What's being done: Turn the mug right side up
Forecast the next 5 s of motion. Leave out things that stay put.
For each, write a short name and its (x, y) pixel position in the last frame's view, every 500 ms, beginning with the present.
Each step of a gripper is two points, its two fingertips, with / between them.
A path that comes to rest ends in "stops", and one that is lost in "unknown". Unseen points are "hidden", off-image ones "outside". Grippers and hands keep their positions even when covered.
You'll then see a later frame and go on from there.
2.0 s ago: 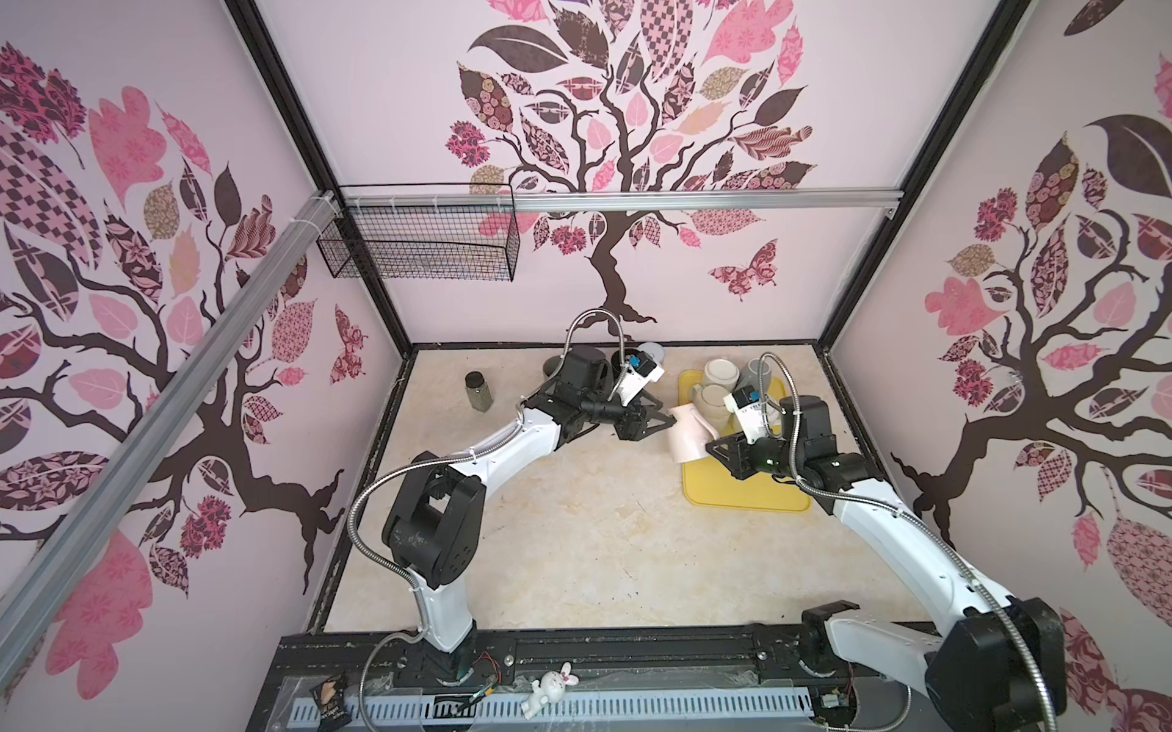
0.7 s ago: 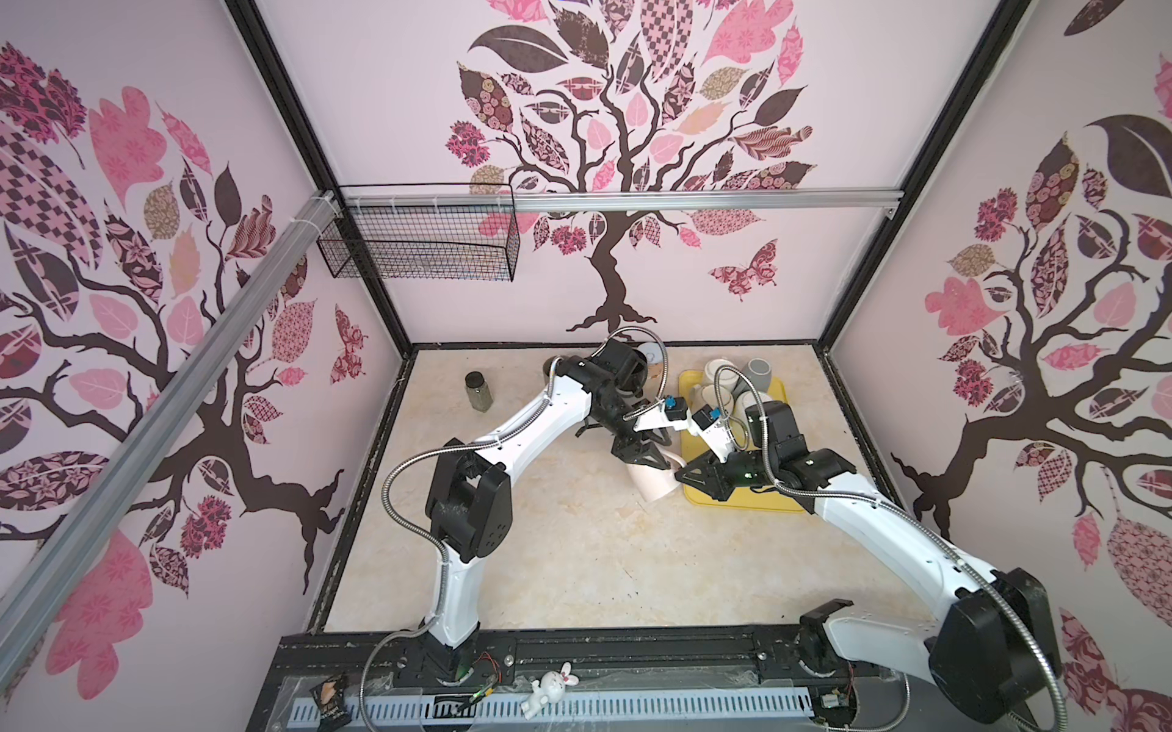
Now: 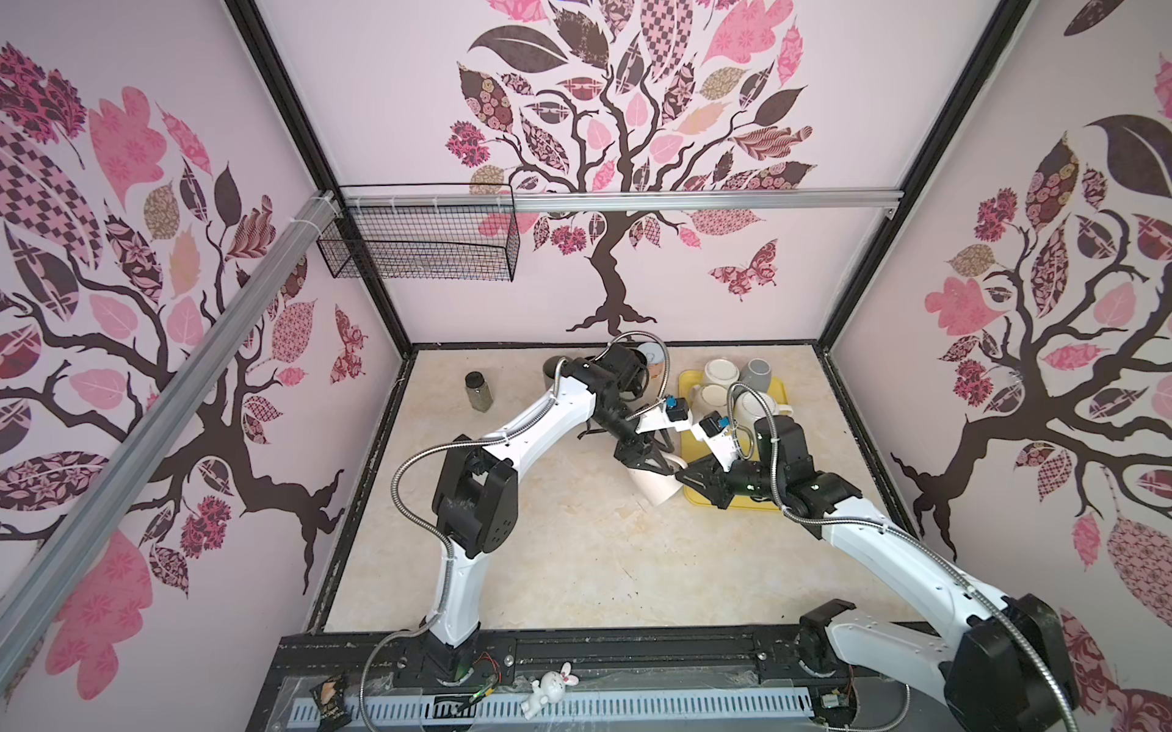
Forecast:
pale pink mug: (654, 478) (656, 481) (658, 472) (659, 443) (661, 434) (661, 435) (661, 450) stops
left gripper: (674, 472)/(668, 461) (674, 467)/(670, 457) (675, 456)/(672, 450) (668, 428)/(666, 423) (667, 420)/(665, 414) (667, 421)/(665, 415) (667, 433)/(665, 427) (668, 441)/(666, 435) (667, 443)/(665, 432) (667, 444)/(663, 429) (644, 434)/(642, 423)
right gripper: (676, 470)/(676, 476) (674, 463)/(676, 470) (689, 441)/(685, 455) (698, 422)/(701, 433) (700, 417)/(703, 428) (700, 414)/(703, 425) (687, 419)/(688, 430) (676, 428)/(671, 439) (670, 429)/(669, 438) (664, 430)/(667, 437) (655, 425)/(659, 433)

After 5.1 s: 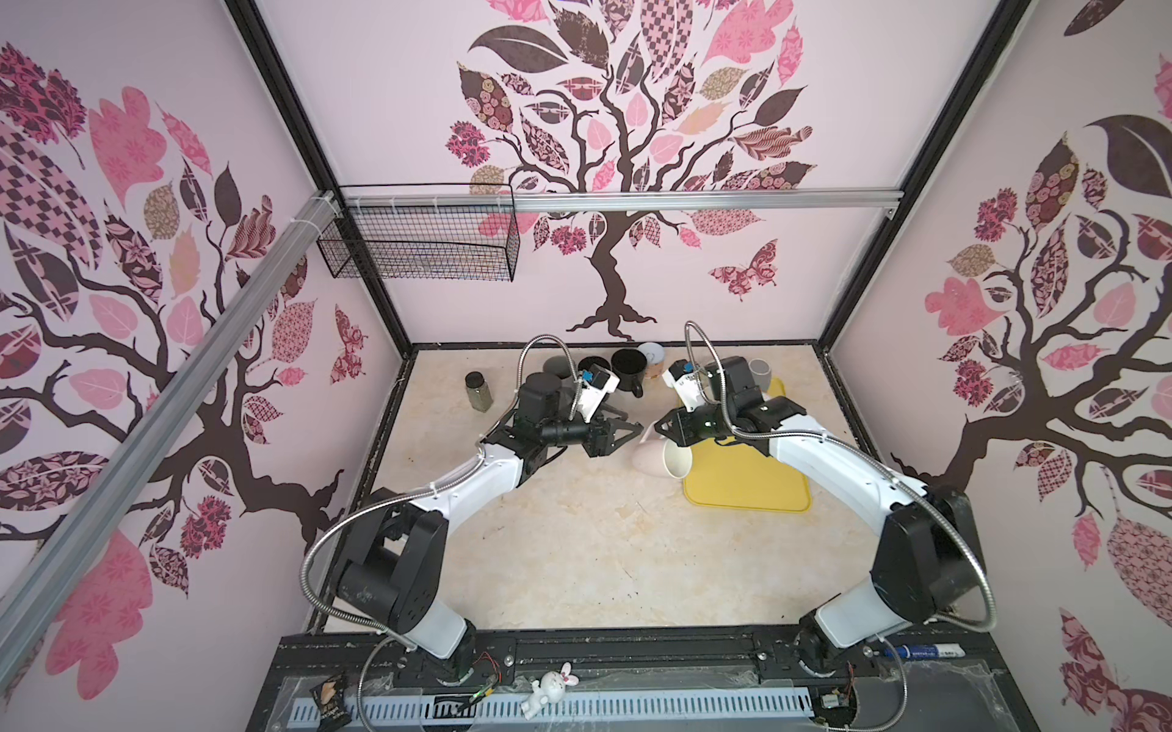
pale pink mug: (663, 456) (641, 450) (633, 449) (628, 448) (626, 452) (626, 452) (626, 452) (626, 452) (626, 452) (628, 453) (593, 438)
left gripper: (641, 432)/(639, 423) (573, 443)/(575, 432) (562, 441)/(564, 430) (559, 445)/(561, 434) (585, 430)/(585, 421) (609, 429)/(609, 421) (603, 452)/(605, 444) (597, 470)/(603, 461) (600, 470)/(604, 459) (608, 463)/(610, 455) (581, 451)/(582, 443)
right gripper: (654, 425)/(657, 432) (615, 432)/(623, 441) (600, 433)/(609, 443) (598, 430)/(606, 440) (617, 454)/(628, 467) (630, 492)/(638, 502) (629, 485)/(636, 495) (640, 477)/(648, 488) (662, 479)/(669, 491) (672, 475)/(680, 488) (680, 459)/(687, 472)

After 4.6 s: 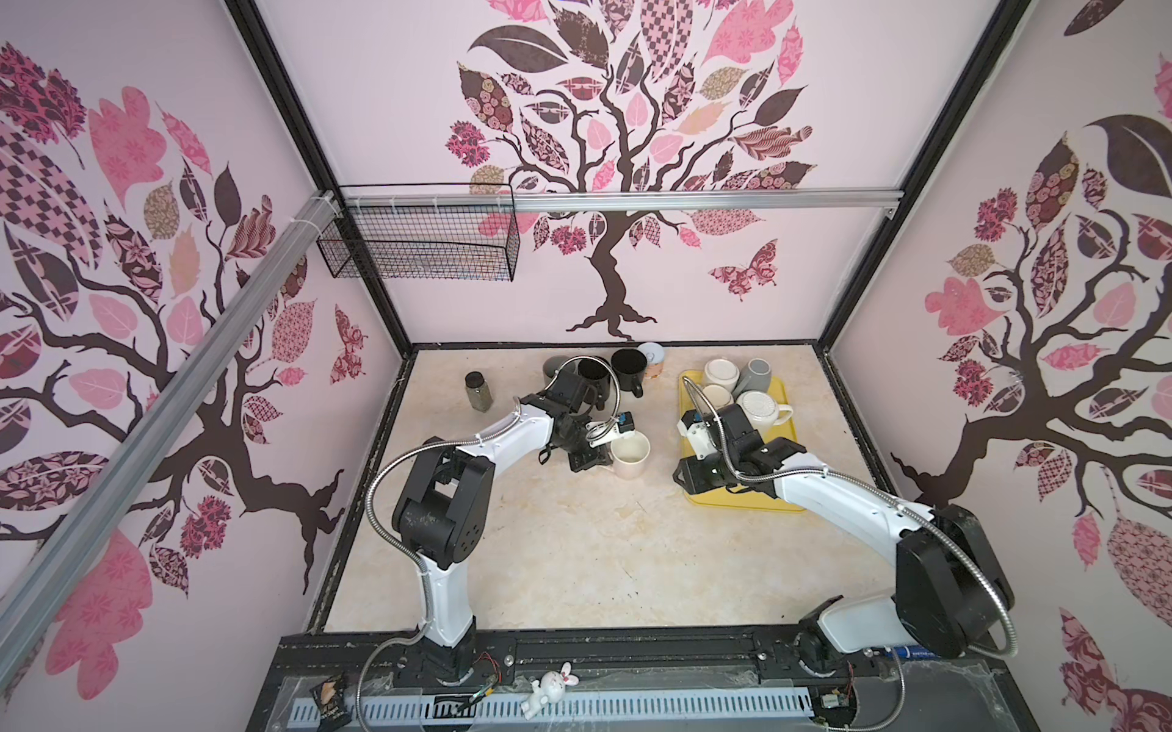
pale pink mug: (628, 454) (584, 434) (539, 414) (516, 398) (524, 388) hidden (524, 386) hidden hidden hidden (524, 386)
wide white mug: (758, 415) hidden hidden hidden hidden hidden (757, 415) (757, 418) (755, 421) (728, 450) (712, 450)
left gripper: (610, 461)/(612, 454) (574, 448)/(575, 440) (538, 436)/(538, 426) (523, 422)/(523, 412) (537, 409)/(537, 400) (540, 407)/(538, 396) (542, 391)/(538, 373) (550, 399)/(547, 381) (560, 414)/(559, 395) (590, 424)/(591, 408) (621, 437)/(623, 426)
right gripper: (674, 474)/(681, 487) (682, 455)/(688, 468) (689, 436)/(695, 450) (696, 425)/(703, 439) (702, 423)/(709, 438) (705, 417)/(712, 431) (736, 377)/(741, 391) (756, 382)/(760, 394) (767, 393)/(771, 404) (751, 444)/(754, 455) (731, 457)/(736, 470)

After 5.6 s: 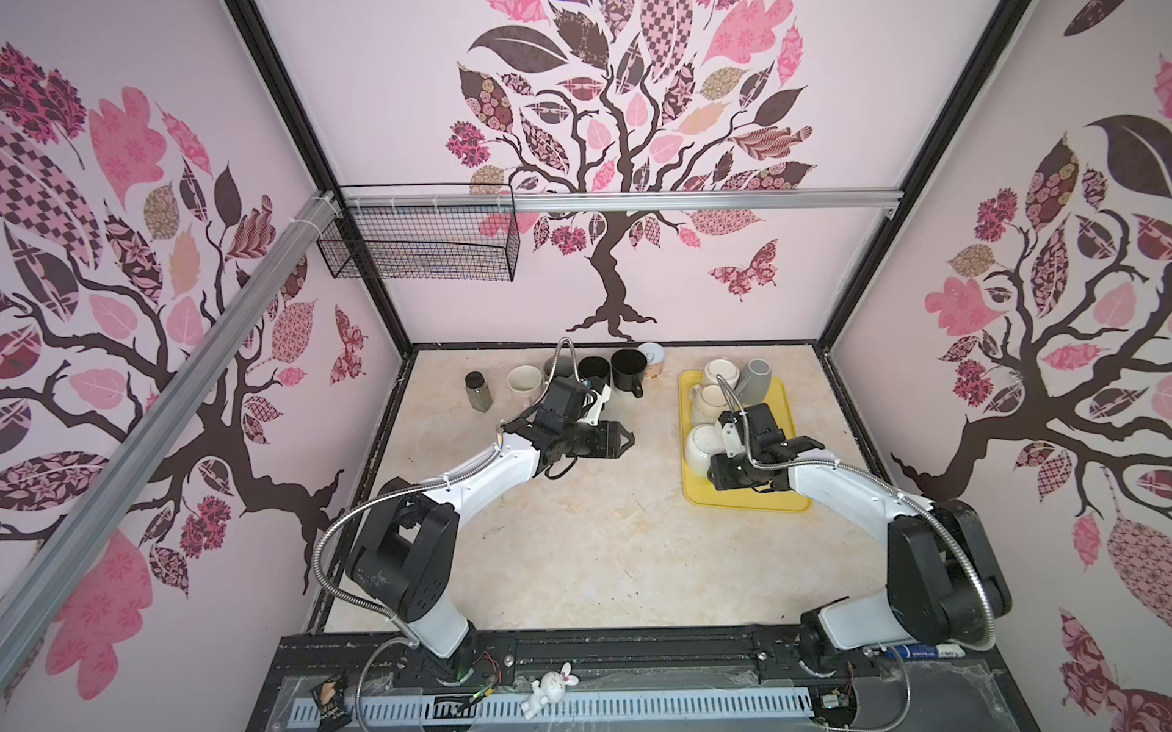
wide white mug: (707, 450) (716, 449) (713, 437) (694, 403) (671, 383) (660, 383) (656, 393) (644, 427) (614, 442) (561, 446) (539, 440)
left gripper: (632, 445)/(634, 434) (632, 449)/(632, 438) (624, 441)/(625, 430) (630, 428)/(634, 417) (652, 426)/(657, 412) (660, 425)/(667, 411) (657, 427)/(663, 417) (647, 451)/(650, 443) (619, 464)/(620, 457) (565, 473)/(564, 465) (544, 468)/(544, 459)
right gripper: (710, 468)/(716, 479) (717, 465)/(721, 476) (716, 454)/(720, 463) (701, 422)/(704, 429) (679, 403)/(682, 411) (669, 404)/(676, 416) (667, 413)/(677, 429) (662, 438)/(673, 453) (662, 450)/(673, 465) (672, 437)/(683, 455) (688, 424)/(699, 442)

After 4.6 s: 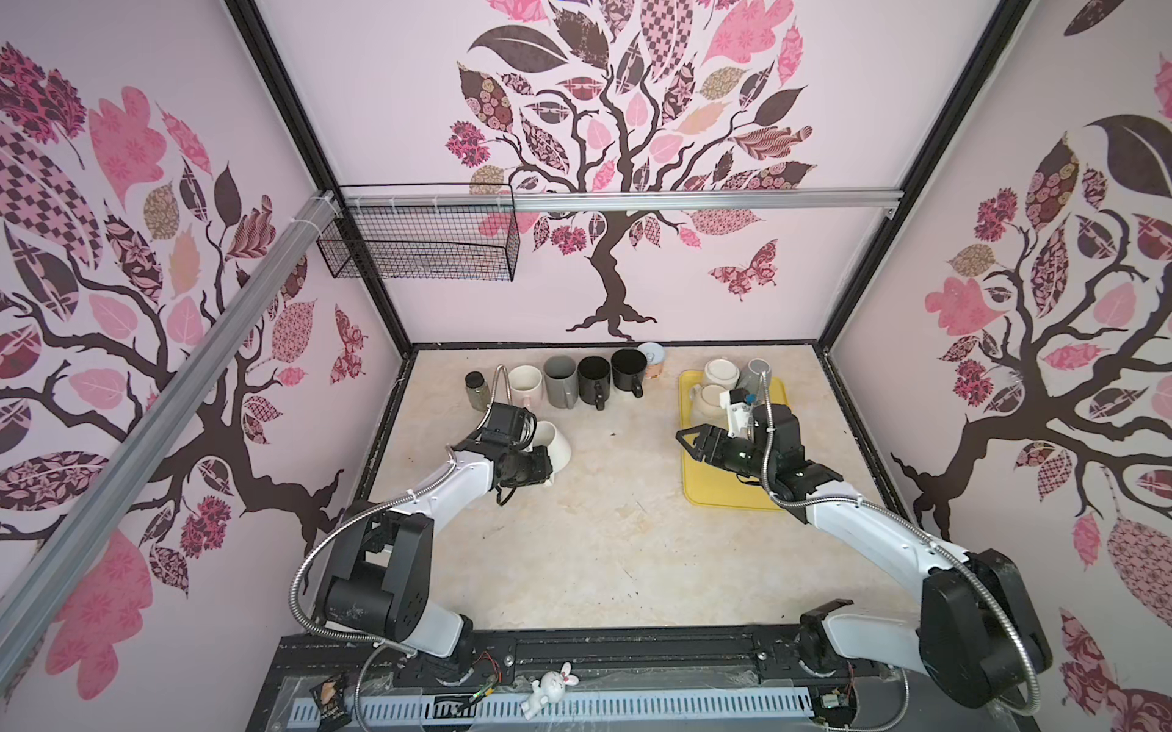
cream mug: (710, 408) (710, 408) (710, 408) (710, 408) (710, 408) (714, 426) (718, 435) (720, 437) (716, 454) (711, 449) (712, 445)
left gripper: (549, 476)/(548, 467) (542, 465)/(542, 456) (536, 454)/(536, 444) (539, 446)/(539, 425) (551, 437)/(553, 418) (601, 427)/(602, 413) (657, 462)/(661, 449) (705, 511)/(712, 498) (713, 493)/(720, 480) (708, 471)/(712, 460) (707, 465)/(710, 454)
right gripper: (676, 432)/(687, 450) (692, 421)/(703, 439) (708, 400)/(718, 417) (707, 375)/(712, 390) (712, 379)/(714, 392) (715, 406)/(717, 420) (730, 391)/(733, 406) (723, 403)/(727, 414) (728, 427)/(734, 436) (732, 446)/(738, 455) (744, 431)/(749, 440)

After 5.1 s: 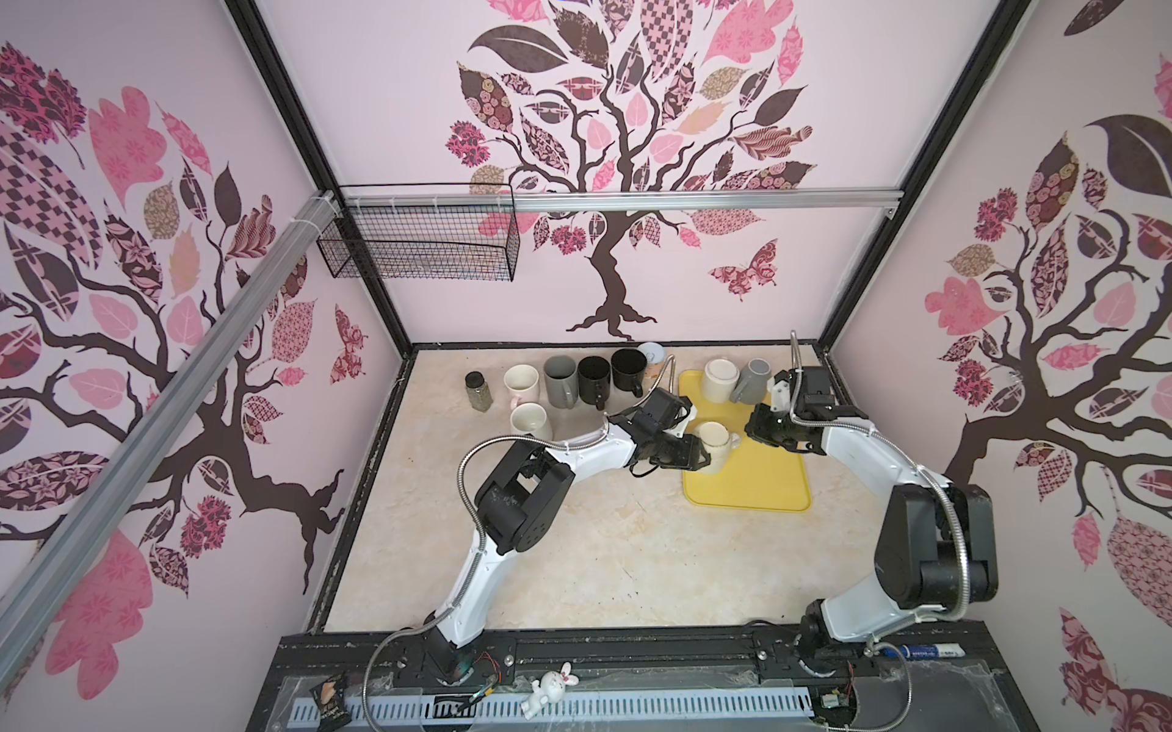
cream mug: (712, 445) (712, 448) (720, 441) (720, 439) (720, 439) (720, 439) (720, 439) (714, 441) (694, 397) (694, 373) (704, 371)
left gripper: (707, 465)/(710, 454) (709, 467)/(712, 457) (704, 455)/(708, 444) (695, 455)/(700, 441) (709, 470)/(718, 454) (715, 475)/(725, 459) (714, 473)/(723, 460) (703, 472)/(710, 461) (689, 428)/(690, 419) (692, 404)/(694, 397) (694, 406)/(695, 397)
right gripper: (745, 428)/(751, 437) (733, 432)/(739, 441) (717, 457)/(721, 467) (721, 460)/(726, 470) (728, 468)/(736, 479) (731, 473)/(740, 484) (732, 472)/(741, 484) (731, 463)/(742, 478) (725, 445)/(733, 461) (709, 419)/(710, 436) (707, 401)/(713, 419)

